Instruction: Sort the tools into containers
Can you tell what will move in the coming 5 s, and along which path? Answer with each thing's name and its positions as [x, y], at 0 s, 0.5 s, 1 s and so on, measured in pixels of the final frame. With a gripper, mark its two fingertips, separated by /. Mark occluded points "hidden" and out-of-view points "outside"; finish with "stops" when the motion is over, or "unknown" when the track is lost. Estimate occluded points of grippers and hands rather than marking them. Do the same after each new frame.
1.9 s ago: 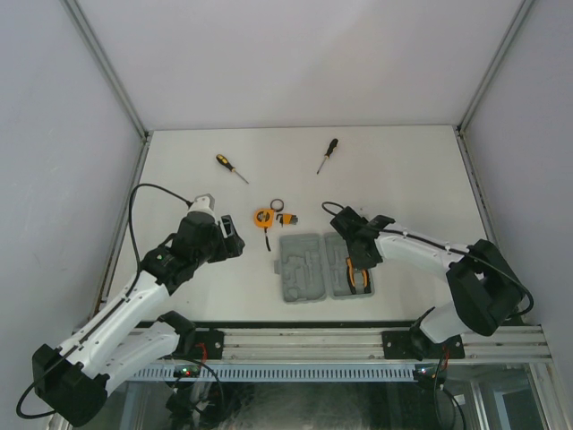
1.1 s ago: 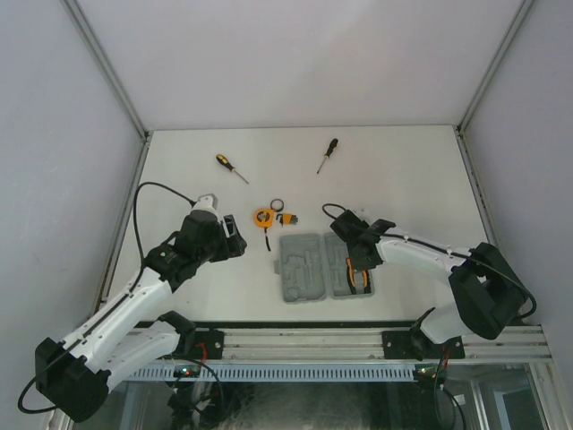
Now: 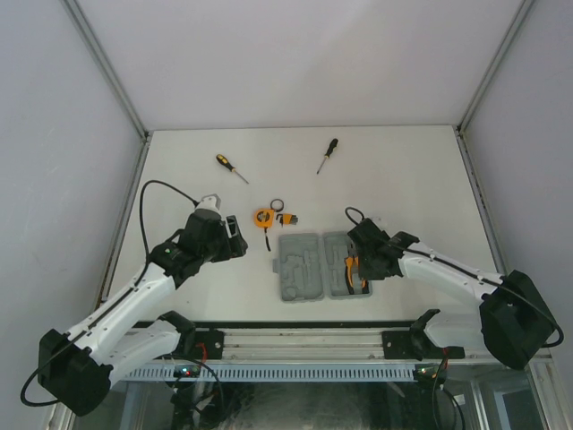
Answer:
robot's left gripper: [225, 248]/[245, 244] [225, 248]/[245, 244] [227, 247]/[247, 243] [227, 245]/[247, 241] [223, 237]/[245, 233] [225, 228]/[248, 225] [193, 218]/[220, 214] [187, 228]/[213, 224] stops
robot's right gripper: [364, 276]/[367, 276] [364, 277]/[365, 277] [364, 280]/[365, 280] [357, 272]/[366, 271] [348, 246]/[362, 245] [342, 235]/[360, 235] [333, 194]/[349, 197] [317, 158]/[332, 163] [323, 152]/[337, 157] [323, 158]/[331, 161] [322, 163]/[324, 164]

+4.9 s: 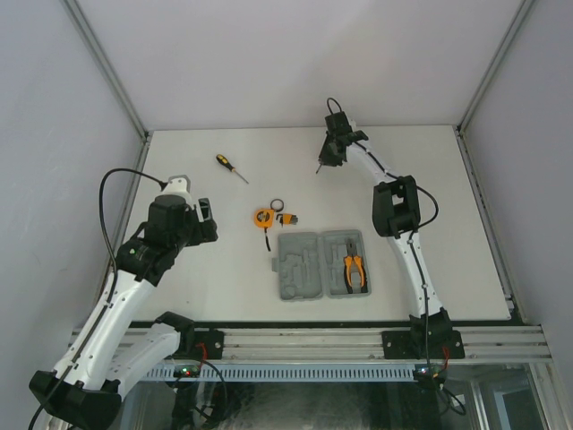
black and yellow screwdriver: [327, 155] [333, 166] [339, 178] [348, 193] [346, 192] [346, 192] [346, 192] [350, 190] [354, 185] [335, 202] [301, 238]
robot's left gripper: [187, 228]/[214, 224] [187, 228]/[214, 224] [187, 228]/[214, 224] [187, 228]/[214, 224] [187, 228]/[214, 224] [187, 228]/[213, 224] [187, 228]/[214, 224] [187, 228]/[213, 224] [188, 227]/[213, 223] [205, 225]/[227, 221] [233, 222]/[252, 221]
robot's right gripper: [322, 163]/[324, 164] [328, 167]/[328, 167] [341, 187]/[341, 187] [349, 210]/[357, 209] [345, 193]/[357, 192] [342, 183]/[353, 182] [345, 184]/[353, 183] [348, 184]/[351, 184] [354, 167]/[358, 167] [329, 202]/[333, 202] [292, 236]/[295, 235]

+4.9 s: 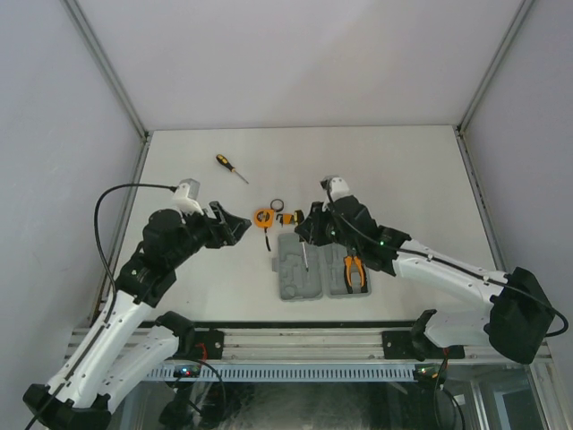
black and yellow screwdriver: [302, 237] [292, 243] [283, 248] [276, 250] [274, 248] [273, 247] [275, 250] [305, 249] [335, 250] [352, 254] [352, 257]
robot's left gripper: [230, 222]/[249, 221] [250, 220]/[268, 224] [261, 222]/[277, 225] [271, 225]/[279, 226] [273, 227]/[273, 228] [269, 228]/[271, 228] [265, 227]/[272, 228] [245, 233]/[263, 233] [232, 231]/[252, 231] [223, 233]/[253, 234] [220, 230]/[249, 230]
robot's right gripper: [297, 229]/[301, 228] [278, 243]/[282, 242] [273, 242]/[276, 240] [271, 239]/[274, 237] [268, 241]/[275, 237] [267, 247]/[275, 242] [270, 246]/[273, 245] [299, 239]/[302, 238] [336, 243]/[338, 243] [353, 254]/[356, 254] [353, 260]/[356, 260]

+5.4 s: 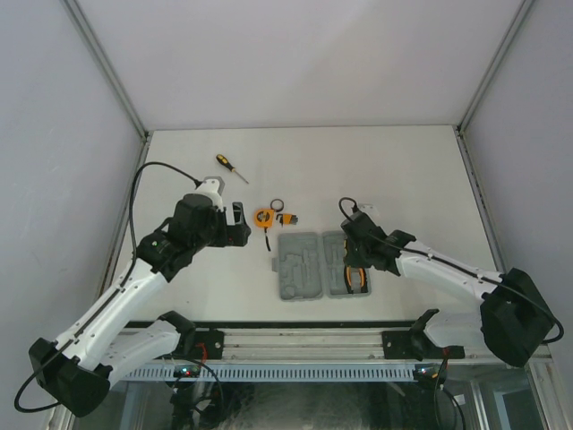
black and yellow screwdriver: [349, 258] [334, 257] [326, 256] stops
robot's left gripper: [219, 228]/[248, 229] [216, 227]/[245, 227] [212, 225]/[241, 225] [213, 227]/[241, 226] [213, 227]/[241, 226] [213, 227]/[241, 226] [213, 227]/[241, 226] [214, 227]/[242, 226] [215, 232]/[243, 230] [221, 239]/[247, 235] [223, 239]/[249, 235]
robot's right gripper: [348, 260]/[351, 260] [332, 257]/[335, 257] [323, 253]/[326, 253] [325, 252]/[328, 252] [328, 250]/[331, 250] [328, 251]/[331, 251] [327, 251]/[333, 251] [329, 247]/[335, 247] stops

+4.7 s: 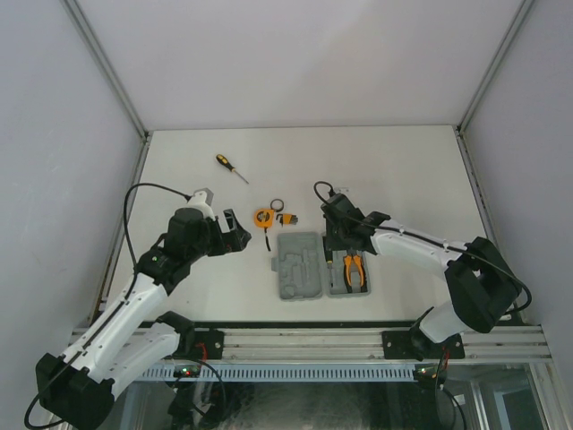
robot's left gripper: [222, 239]/[249, 235] [224, 239]/[250, 235] [225, 239]/[251, 234] [225, 239]/[251, 234] [225, 239]/[251, 234] [226, 237]/[251, 233] [226, 241]/[252, 236] [224, 243]/[250, 238] [221, 232]/[248, 226] [210, 196]/[237, 186] [207, 171]/[233, 160]
robot's right gripper: [329, 243]/[332, 243] [330, 249]/[332, 249] [328, 255]/[330, 255] [329, 256]/[330, 256] [328, 255]/[328, 255] [325, 258]/[325, 258] [316, 255]/[317, 255] [325, 259]/[332, 258] [331, 248]/[343, 246] [337, 261]/[348, 259] [337, 262]/[348, 260]

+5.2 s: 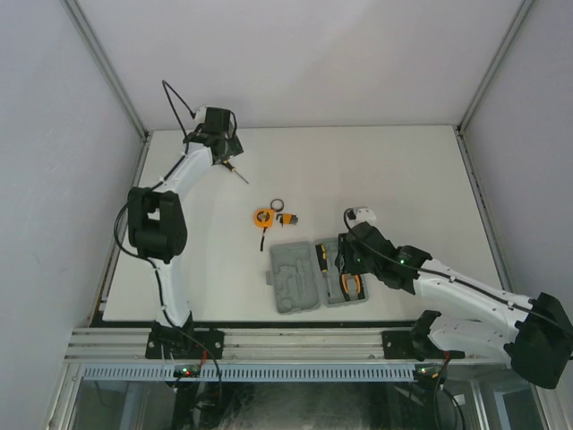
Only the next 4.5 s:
black and yellow screwdriver: [230, 168] [230, 168] [230, 168] [231, 169] [229, 184] [226, 202] [230, 214] [238, 223] stops
robot's left gripper: [207, 164]/[231, 153] [211, 167]/[233, 158] [217, 171]/[235, 164] [223, 174]/[234, 170] [227, 176]/[230, 175] [222, 203]/[223, 202] [238, 223]/[239, 223] [234, 227]/[247, 224] [231, 224]/[243, 221] [234, 220]/[235, 219]

